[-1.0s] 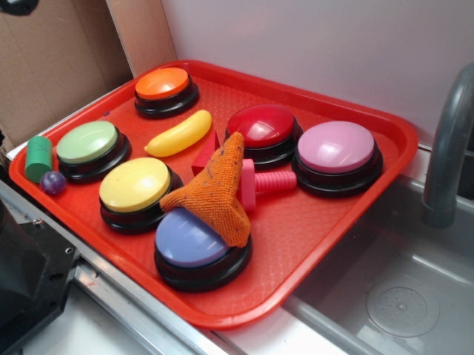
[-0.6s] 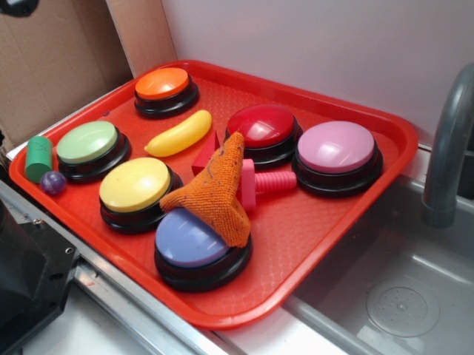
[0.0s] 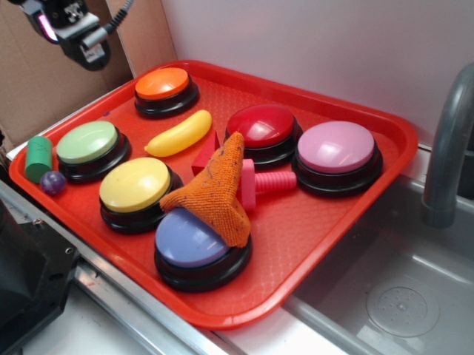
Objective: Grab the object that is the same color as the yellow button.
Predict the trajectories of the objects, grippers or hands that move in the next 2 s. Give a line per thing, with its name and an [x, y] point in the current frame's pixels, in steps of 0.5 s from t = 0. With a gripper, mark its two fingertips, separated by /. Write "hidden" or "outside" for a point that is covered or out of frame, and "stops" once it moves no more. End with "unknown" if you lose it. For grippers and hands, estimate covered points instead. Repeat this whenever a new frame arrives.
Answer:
robot's right gripper: [68, 42]/[99, 60] [128, 81]/[159, 103] [147, 114]/[176, 135] [154, 137]/[181, 157] [156, 143]/[179, 158]

